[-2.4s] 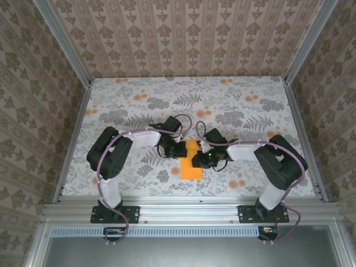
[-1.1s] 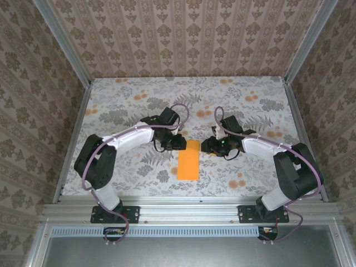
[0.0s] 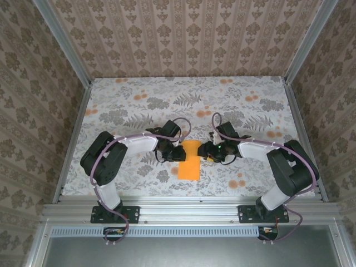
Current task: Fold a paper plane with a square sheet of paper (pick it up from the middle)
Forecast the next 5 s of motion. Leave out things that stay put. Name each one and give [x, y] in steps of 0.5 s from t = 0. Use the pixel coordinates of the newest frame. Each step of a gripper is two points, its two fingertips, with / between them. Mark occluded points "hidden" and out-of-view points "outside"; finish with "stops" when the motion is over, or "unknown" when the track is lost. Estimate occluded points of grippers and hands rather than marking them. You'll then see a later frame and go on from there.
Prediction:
orange folded paper: [189, 160] [189, 160] [189, 160] [189, 160] [191, 159] [192, 159] [192, 158] [193, 158] [194, 157] [192, 155] [187, 152]
robot's left gripper: [180, 160]/[183, 160] [180, 161]/[183, 161] [180, 161]/[183, 161] [180, 161]/[183, 161] [182, 161]/[185, 161] [183, 161]/[186, 161] [183, 161]/[185, 160] [183, 160]/[186, 160] [180, 159]/[186, 159] [179, 147]/[187, 147] [171, 145]/[180, 144]
robot's right gripper: [197, 155]/[204, 158] [193, 156]/[200, 159] [194, 154]/[201, 156] [195, 153]/[203, 155] [192, 152]/[198, 154] [196, 160]/[200, 162] [197, 155]/[200, 157] [198, 155]/[200, 156] [200, 157]/[201, 157] [205, 152]/[206, 152] [195, 143]/[195, 143]

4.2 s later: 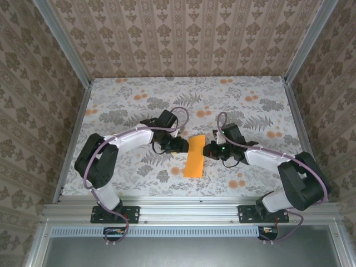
orange folded paper: [195, 156] [190, 153] [185, 150] [183, 149] [183, 150] [183, 151] [184, 153] [184, 149] [182, 138] [182, 132] [182, 136]
robot's left gripper: [179, 152]/[187, 152] [176, 145]/[185, 145] [167, 150]/[176, 149] [167, 161]/[177, 159] [169, 164]/[178, 162] [169, 166]/[179, 164] [170, 166]/[179, 164] [168, 161]/[178, 158] [166, 148]/[175, 143] [169, 148]/[175, 143] [169, 147]/[171, 146]
robot's right gripper: [202, 153]/[203, 153] [203, 150]/[203, 150] [190, 141]/[190, 141] [190, 146]/[190, 146] [191, 147]/[191, 147] [191, 148]/[192, 148] [192, 150]/[192, 150] [192, 145]/[192, 145] [191, 134]/[191, 134] [191, 128]/[191, 129] [191, 128]/[191, 128]

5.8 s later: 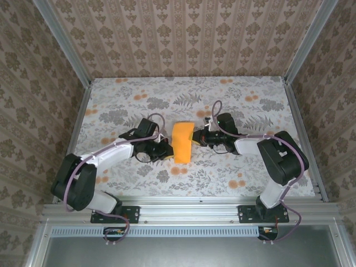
orange folded paper: [182, 142] [185, 149] [189, 150] [191, 151] [192, 151] stops
robot's left gripper: [173, 155]/[173, 155] [176, 160]/[176, 160] [178, 160]/[179, 160] [180, 161]/[180, 161] [181, 161]/[181, 161] [184, 159]/[184, 159] [187, 158]/[187, 158] [192, 156]/[192, 156] [194, 156]/[194, 156] stops
robot's right gripper: [189, 139]/[189, 139] [192, 148]/[193, 149] [195, 147]/[201, 149] [201, 141]/[208, 142] [200, 143]/[205, 144] [200, 144]/[203, 145] stops

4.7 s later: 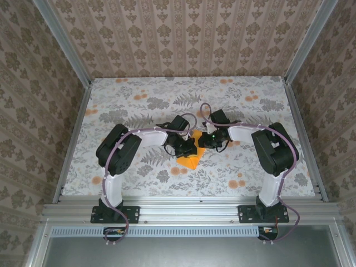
robot's left gripper: [196, 155]/[196, 155] [196, 156]/[196, 156] [197, 155]/[197, 155] [197, 156]/[197, 156] [196, 156]/[199, 155] [196, 156]/[200, 154] [197, 155]/[198, 155] [197, 155]/[198, 155] [197, 155]/[198, 155] [194, 154]/[195, 154] [189, 150]/[189, 150]
robot's right gripper: [198, 146]/[200, 146] [198, 146]/[200, 146] [198, 146]/[200, 146] [198, 146]/[200, 146] [198, 146]/[200, 146] [198, 145]/[200, 146] [198, 144]/[200, 144] [201, 153]/[202, 153] [200, 154]/[200, 154] stops

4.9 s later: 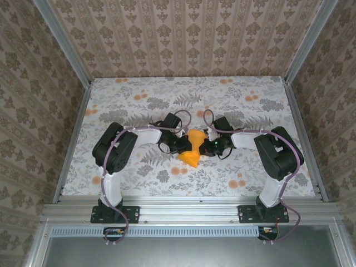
robot's left gripper: [190, 151]/[191, 151] [184, 146]/[184, 146] [188, 144]/[189, 143] [190, 151]/[191, 151] stops
robot's right gripper: [199, 154]/[199, 154] [199, 154]/[199, 154] [199, 154]/[199, 154] [199, 154]/[200, 154] [199, 152]/[200, 152] [191, 161]/[192, 162] [192, 165]/[193, 165] [192, 169]/[193, 169] [192, 172]/[193, 172] [192, 162]/[193, 162] [192, 166]/[193, 166]

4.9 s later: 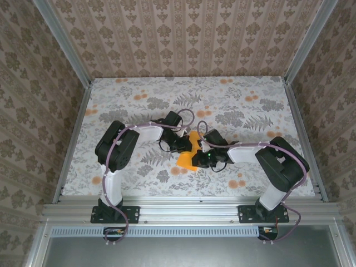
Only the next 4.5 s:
robot's right gripper: [191, 165]/[192, 165] [194, 171]/[195, 171] [199, 156]/[204, 158] [199, 148]/[205, 151] [198, 148]/[205, 151] [198, 149]/[205, 153] [196, 153]/[204, 156] [193, 152]/[200, 155] [191, 154]/[197, 157] [192, 157]/[193, 157]

